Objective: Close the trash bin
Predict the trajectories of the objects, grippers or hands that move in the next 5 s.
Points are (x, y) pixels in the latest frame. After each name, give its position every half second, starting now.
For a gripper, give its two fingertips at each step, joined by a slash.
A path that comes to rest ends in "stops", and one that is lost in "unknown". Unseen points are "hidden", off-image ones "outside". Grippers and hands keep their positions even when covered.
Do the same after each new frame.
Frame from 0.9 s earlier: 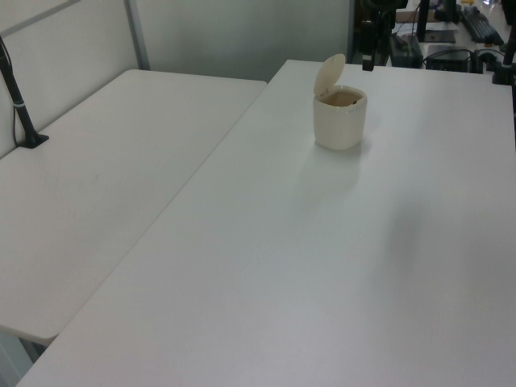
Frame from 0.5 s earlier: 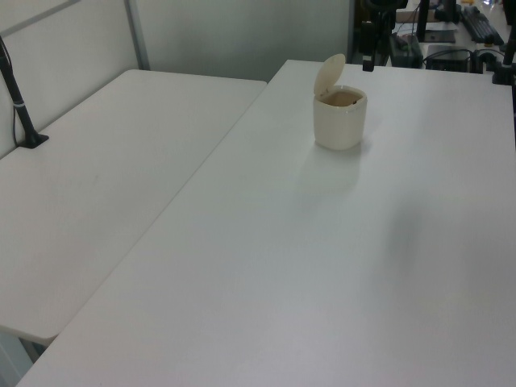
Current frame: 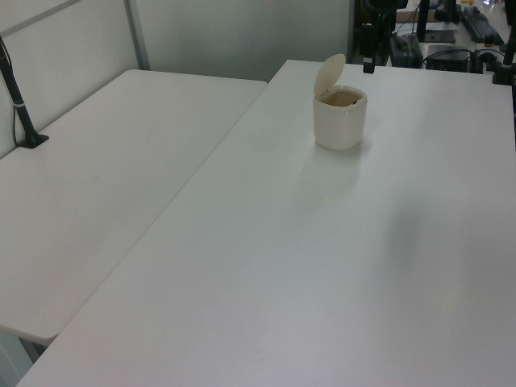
cream trash bin lid: (330, 75) (330, 75) (330, 75) (330, 75) (330, 75) (330, 75) (330, 75) (332, 77) (338, 84) (339, 95) (339, 97)
gripper: (383, 56)/(370, 72) (378, 67)/(374, 73) (376, 71)/(376, 71) (363, 66)/(363, 66) (339, 39)/(339, 39) (331, 32)/(330, 32) (329, 43)/(329, 43) (339, 56)/(339, 57) (351, 73)/(351, 73) (352, 96)/(352, 96) (351, 97)/(351, 97)

